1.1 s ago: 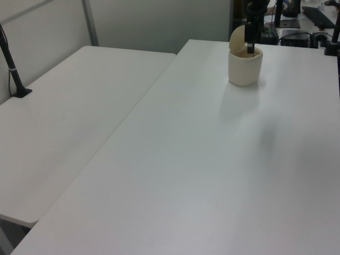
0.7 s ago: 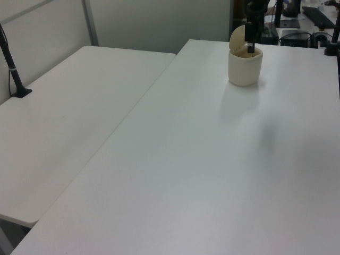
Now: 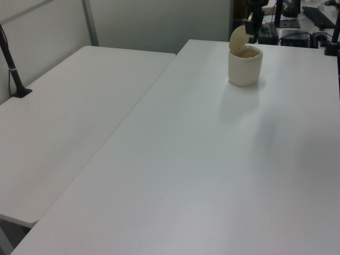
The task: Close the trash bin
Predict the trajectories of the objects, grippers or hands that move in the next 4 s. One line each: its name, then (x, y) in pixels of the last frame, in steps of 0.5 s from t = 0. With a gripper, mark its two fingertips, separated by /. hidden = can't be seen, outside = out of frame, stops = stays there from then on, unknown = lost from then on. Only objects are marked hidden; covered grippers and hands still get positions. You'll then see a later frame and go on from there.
cream trash bin lid: (241, 38) (241, 38) (241, 38) (241, 38) (244, 44) (245, 52) stops
gripper: (255, 43)/(253, 45) (244, 28)/(244, 28) (245, 13)/(244, 13) (244, 22)/(244, 22) (246, 38)/(246, 38) (249, 54)/(249, 54) (249, 55)/(249, 55) (251, 48)/(248, 49) (256, 51)/(246, 61)

